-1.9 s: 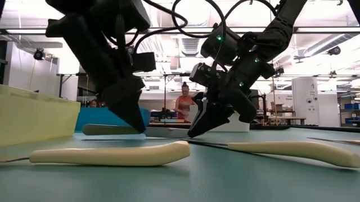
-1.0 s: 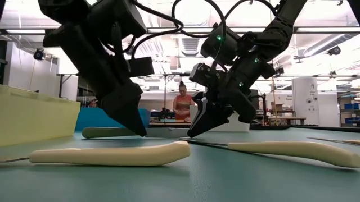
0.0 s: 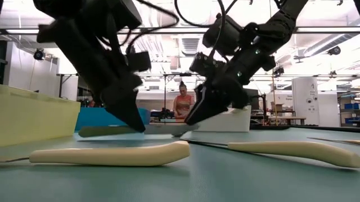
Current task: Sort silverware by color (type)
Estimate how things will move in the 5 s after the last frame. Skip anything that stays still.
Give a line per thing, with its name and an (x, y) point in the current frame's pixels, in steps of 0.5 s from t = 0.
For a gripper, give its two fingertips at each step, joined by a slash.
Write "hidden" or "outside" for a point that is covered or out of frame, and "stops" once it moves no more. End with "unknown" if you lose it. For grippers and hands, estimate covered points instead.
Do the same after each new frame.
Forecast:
green-handled knife: (136, 130) (132, 85) (77, 46) (20, 46) (16, 78) hidden hidden hidden hidden hidden hidden
robot's left gripper: (143, 129)/(143, 129) (141, 90)/(141, 90) (110, 42)/(110, 41) (27, 37)/(28, 36) outside outside outside outside outside outside (1, 85)/outside
robot's right gripper: (188, 124)/(186, 123) (182, 73)/(181, 77) (180, 27)/(178, 33) (180, 22)/(179, 25) (180, 24)/(179, 27) (180, 27)/(180, 29) (181, 30)/(181, 32) stops

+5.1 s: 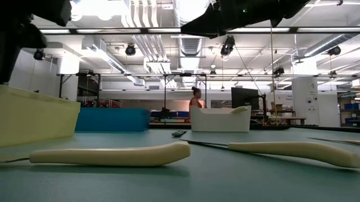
robot's left gripper: (2, 82)/outside (10, 115)/(2, 117) (6, 125)/(6, 125) (13, 132)/(13, 132) (8, 137)/(8, 137) (5, 136)/(5, 136) outside (6, 125)/(6, 125) (86, 51)/(86, 51) (116, 9)/(116, 9) (113, 19)/(113, 19)
robot's right gripper: (181, 30)/(181, 32) (181, 30)/(181, 32) (181, 30)/(181, 32) (181, 31)/(181, 32) (182, 35)/(182, 36) (182, 36)/(182, 37) (182, 36)/(182, 37) (182, 36)/(182, 37) (183, 38)/(183, 41) (198, 62)/(201, 70) (215, 63)/(221, 73)

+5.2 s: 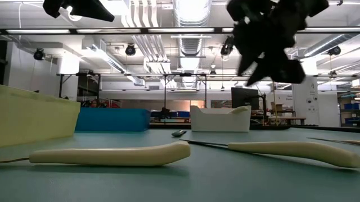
thin brown-handled knife: (344, 141) (344, 141) (344, 141) (344, 141) (341, 141) (335, 141) (309, 126) (234, 69) (187, 41) (162, 46) (145, 65)
robot's left gripper: (114, 19)/(114, 19) (114, 18)/(114, 18) (114, 18)/(114, 18) (114, 18)/(114, 18) (114, 18)/(114, 18) (114, 18)/(114, 18) (115, 17)/(115, 17) (116, 14)/(116, 14) (131, 5)/(131, 5) (128, 5)/(128, 5) outside
robot's right gripper: (240, 75)/(247, 84) (338, 110)/(346, 111) (348, 124)/(356, 123) (346, 138)/(355, 138) (354, 155)/outside (357, 162)/(358, 161) (305, 125)/(305, 126) (222, 55)/(222, 56) (187, 7)/(187, 7) (154, 19)/(154, 19) (134, 42)/(134, 42)

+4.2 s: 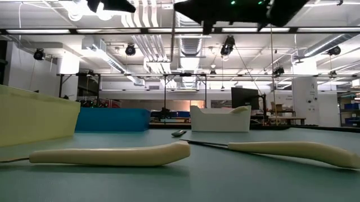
thin brown-handled knife: (173, 35) (155, 54) (138, 73) (127, 88) (125, 91) (120, 82) (119, 72) (124, 58) (132, 46) (132, 47) (131, 49)
robot's left gripper: (135, 9)/(135, 9) outside outside outside outside outside (103, 1)/(103, 1) outside (124, 13)/(124, 13) (133, 35)/(133, 34) (137, 43)/(138, 41)
robot's right gripper: (174, 8)/(174, 9) (144, 25)/(144, 25) (127, 54)/(127, 54) (122, 70)/(122, 70) (121, 79)/(121, 79) (117, 67)/(117, 67) (118, 65)/(118, 66) (131, 41)/(131, 42) (145, 30)/(145, 30) (142, 30)/(142, 30) (139, 35)/(139, 35)

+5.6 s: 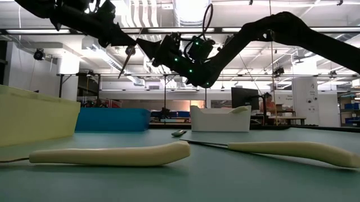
thin brown-handled knife: (130, 53) (130, 53) (129, 53) (119, 67) (111, 82) (109, 98) (111, 109) (115, 111) (116, 111) hidden hidden
robot's left gripper: (136, 44)/(136, 43) (138, 48)/(138, 47) (136, 50)/(136, 50) (129, 58)/(129, 57) (123, 84)/(123, 84) (111, 105)/(111, 105) (113, 116)/(113, 116) (118, 118)/(118, 118) (115, 120)/(115, 120) stops
robot's right gripper: (137, 38)/(137, 38) (136, 38)/(136, 38) (134, 42)/(134, 42) (134, 57)/(134, 60) (153, 77)/(154, 78) (168, 73)/(168, 74) stops

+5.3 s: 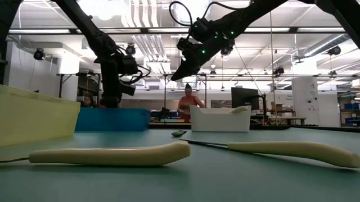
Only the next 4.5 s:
robot's left gripper: (115, 117)/(115, 117) (119, 118)/(119, 118) (120, 119)/(120, 119) (116, 122)/(116, 122) (114, 124)/(114, 124) (113, 125)/(113, 125) (114, 124)/(114, 124) (113, 126)/(113, 126) (110, 127)/(110, 127) (110, 125)/(110, 125)
robot's right gripper: (171, 79)/(172, 79) (173, 83)/(174, 84) (179, 70)/(180, 71) (184, 70)/(185, 70) stops

